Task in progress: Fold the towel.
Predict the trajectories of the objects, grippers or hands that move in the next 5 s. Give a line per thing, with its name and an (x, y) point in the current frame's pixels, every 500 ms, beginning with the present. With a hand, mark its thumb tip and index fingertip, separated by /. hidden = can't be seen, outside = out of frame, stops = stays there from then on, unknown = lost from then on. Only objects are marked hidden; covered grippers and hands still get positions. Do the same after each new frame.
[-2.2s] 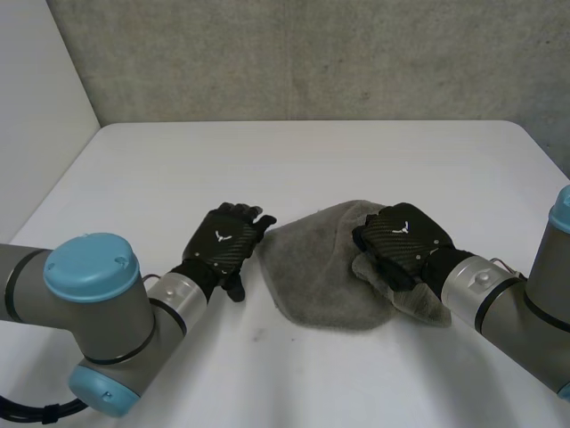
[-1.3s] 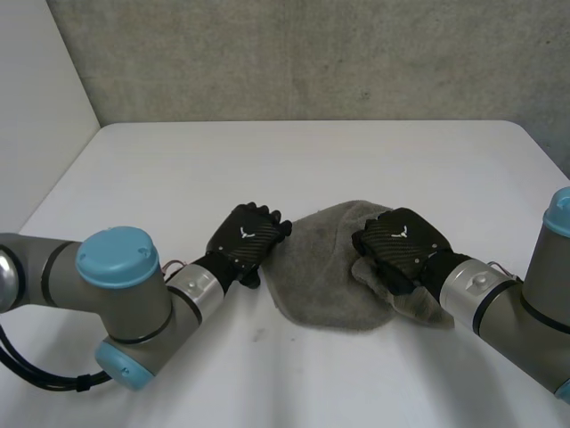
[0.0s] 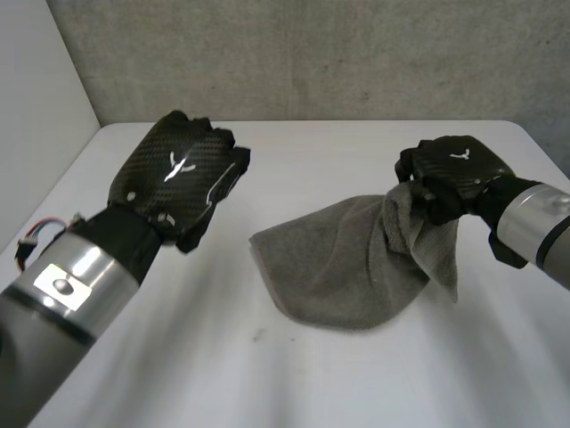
gray towel: (356, 259) (355, 263) (353, 266) (354, 265) (341, 247) (320, 219) (312, 190) (303, 201) (296, 263) (294, 257) (294, 257)
left robot hand: (187, 247)/(244, 159) (233, 259)/(278, 186) (256, 266)/(292, 223) (261, 246)/(289, 215) (217, 212)/(244, 180) (158, 179)/(189, 139) (154, 161)/(180, 125) (156, 169)/(178, 134) (184, 216)/(202, 181) (207, 225)/(221, 196) (202, 242)/(217, 211)
right robot hand: (426, 207)/(403, 176) (425, 225)/(403, 194) (409, 253)/(390, 223) (408, 255)/(389, 226) (428, 224)/(408, 195) (450, 176)/(428, 145) (435, 137)/(412, 107) (422, 124)/(396, 97) (410, 163)/(381, 119) (393, 192)/(366, 122) (373, 305)/(343, 236)

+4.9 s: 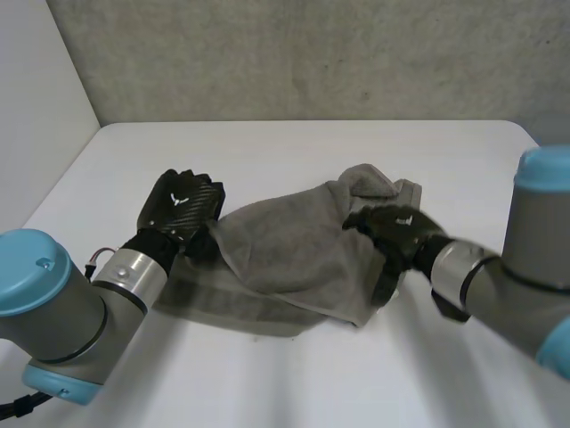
gray towel: (294, 257) (294, 257) (297, 252) (297, 254) (297, 183) (295, 103) (278, 195) (268, 251) (270, 255) stops
left robot hand: (203, 243)/(217, 211) (199, 239)/(214, 210) (195, 233)/(209, 202) (170, 223)/(190, 186) outside outside outside (232, 324)/(261, 288) (215, 300)/(256, 258) (203, 280)/(253, 235) (214, 277)/(255, 244)
right robot hand: (379, 301)/(346, 225) (352, 318)/(334, 281) (410, 232)/(392, 199) (463, 182)/(437, 149) outside outside outside (427, 257)/(402, 226) (426, 268)/(401, 237) (426, 278)/(400, 247) (425, 282)/(399, 251)

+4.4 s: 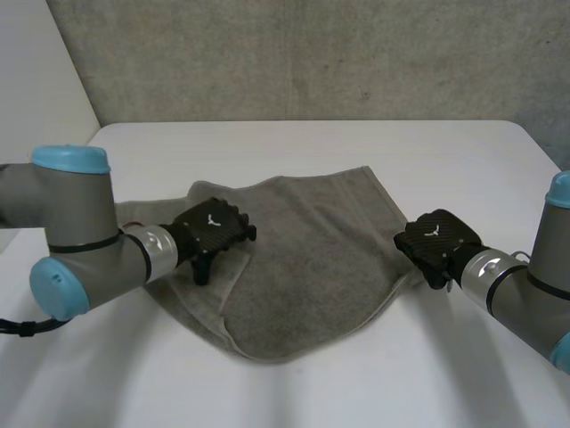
gray towel: (272, 259) (272, 259) (272, 259) (276, 252) (316, 226) (313, 271) (301, 267) (300, 256) stops
left robot hand: (201, 281)/(253, 234) (212, 278)/(254, 242) (223, 275)/(256, 251) (191, 240)/(222, 211) (77, 223)/(102, 185) (90, 299)/(113, 261) (119, 250)/(137, 223) (156, 225)/(171, 199) (149, 226)/(162, 201) (141, 215)/(164, 147) (158, 261)/(183, 178)
right robot hand: (426, 277)/(400, 246) (425, 281)/(399, 251) (425, 285)/(398, 255) (436, 268)/(410, 237) (533, 202)/(504, 168) (545, 243)/(508, 210) (450, 215)/(427, 193) (427, 198)/(408, 179) (413, 196)/(393, 176) (450, 164)/(420, 104) (475, 251)/(440, 191)

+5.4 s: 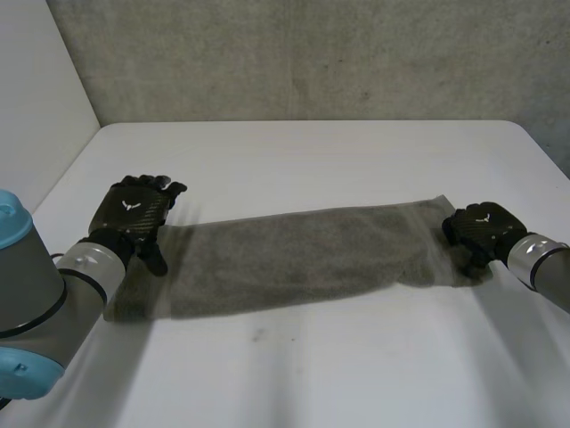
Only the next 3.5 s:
gray towel: (297, 259) (383, 266) (363, 268) (343, 270) (322, 272) (298, 276) (284, 281) (284, 284)
left robot hand: (161, 271)/(183, 187) (163, 276)/(186, 192) (178, 276)/(204, 189) (192, 275)/(222, 186) (207, 274)/(240, 183) (178, 266)/(206, 173) (175, 256)/(200, 162) (196, 248)/(220, 154)
right robot hand: (468, 268)/(447, 233) (568, 246)/(565, 213) (521, 269)/(505, 227) (473, 292)/(445, 240) (426, 316)/(386, 254) (311, 331)/(273, 289) (279, 315)/(242, 262) (334, 277)/(297, 191)

